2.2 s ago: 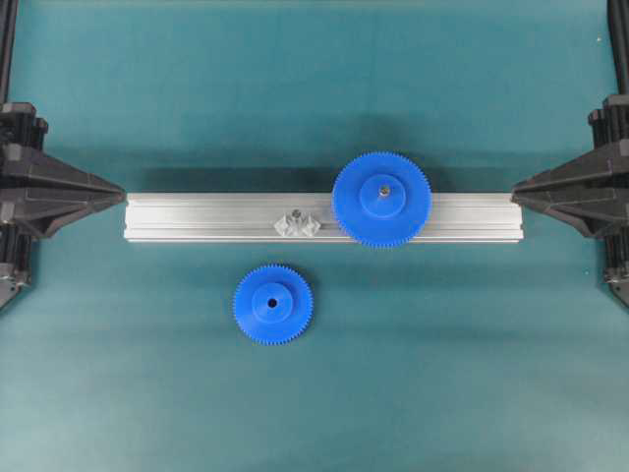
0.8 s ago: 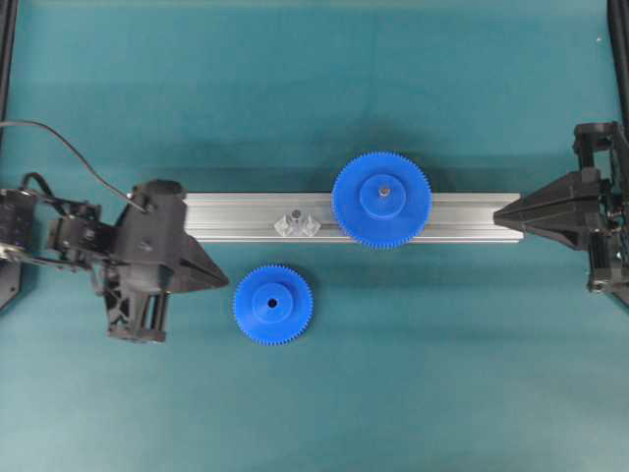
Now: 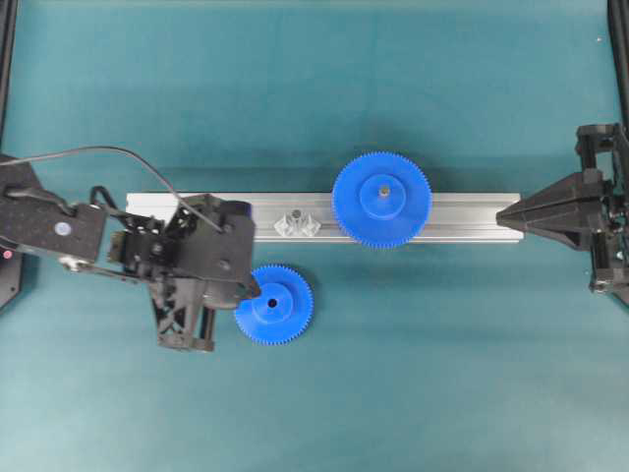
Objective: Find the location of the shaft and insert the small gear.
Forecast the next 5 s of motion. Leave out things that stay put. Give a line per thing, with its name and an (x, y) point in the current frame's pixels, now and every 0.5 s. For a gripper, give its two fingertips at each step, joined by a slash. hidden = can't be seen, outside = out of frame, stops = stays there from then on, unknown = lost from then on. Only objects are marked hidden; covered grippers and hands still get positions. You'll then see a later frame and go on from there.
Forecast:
left gripper: (260, 289)/(259, 295) (272, 294)/(271, 300) (275, 295)/(274, 302) (273, 287)/(271, 310) (274, 277)/(271, 322) (275, 267)/(272, 333) (276, 266)/(274, 337) (277, 267)/(275, 337) stops

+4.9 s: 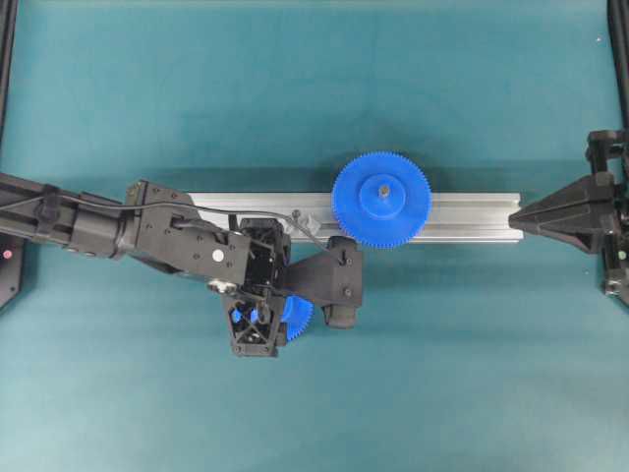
small blue gear: (272, 304) (272, 304) (270, 302) (266, 299) (264, 293) (272, 274) (280, 256) (285, 238) (290, 223) (295, 213) (299, 207)
left gripper: (277, 269)/(275, 335) (274, 282)/(272, 325) (271, 283)/(269, 321) (267, 279)/(265, 319) (265, 272)/(263, 314) (273, 254)/(271, 295) (281, 235)/(279, 276) (286, 217)/(284, 259) (291, 203)/(289, 244) (296, 193)/(294, 233) (300, 188)/(298, 227)

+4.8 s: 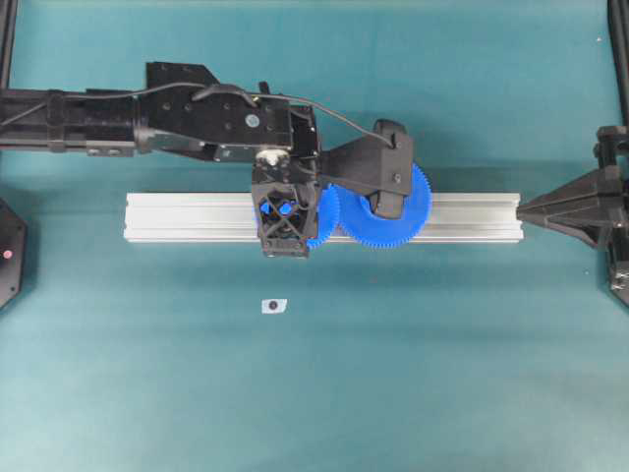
small blue gear: (298, 207) (300, 207) (301, 208) (301, 211) (302, 214) (298, 213) (297, 214) (297, 215) (297, 218) stops
left gripper: (299, 188)/(297, 227) (301, 187)/(299, 226) (302, 189)/(300, 228) (302, 192)/(300, 231) (303, 195)/(301, 234) (300, 193)/(297, 233) (299, 194)/(295, 234) (299, 196)/(295, 235) stops

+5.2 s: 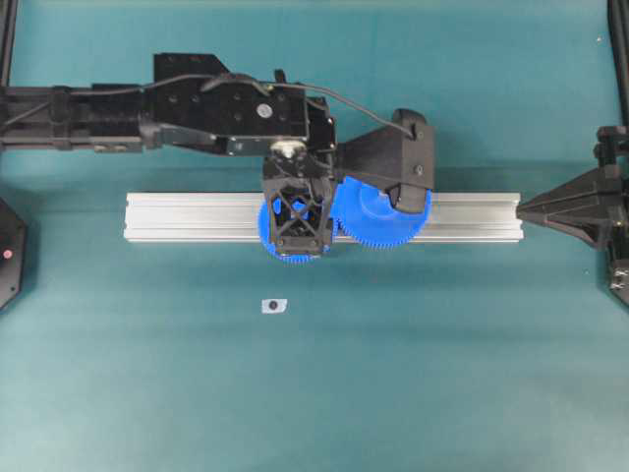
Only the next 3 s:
left gripper: (302, 200)/(300, 238) (302, 195)/(300, 235) (302, 188)/(299, 234) (302, 184)/(299, 233) stops

